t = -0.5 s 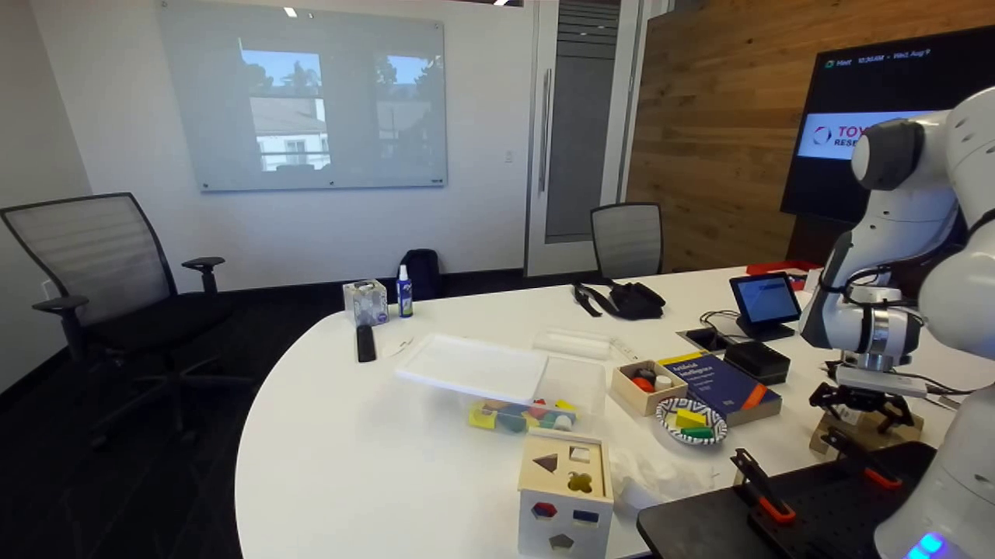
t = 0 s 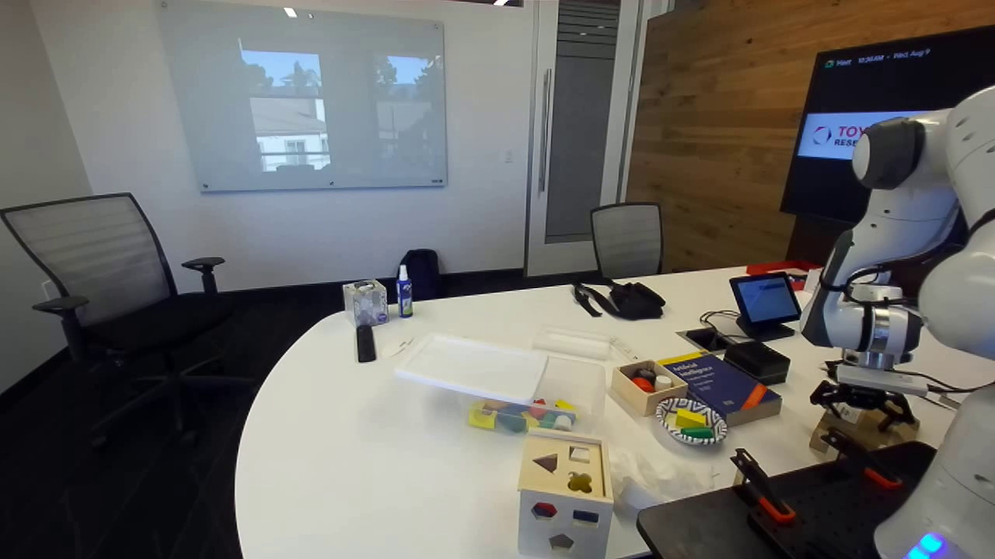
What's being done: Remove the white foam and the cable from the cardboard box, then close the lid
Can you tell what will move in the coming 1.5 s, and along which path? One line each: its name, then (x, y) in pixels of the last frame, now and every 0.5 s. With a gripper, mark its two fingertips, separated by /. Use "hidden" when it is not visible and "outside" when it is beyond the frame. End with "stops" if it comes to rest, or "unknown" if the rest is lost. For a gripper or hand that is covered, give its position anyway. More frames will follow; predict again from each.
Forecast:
gripper: (882, 435)/(834, 425) (882, 428)/(834, 420) (880, 364)/(837, 366) (853, 306)/(815, 311)

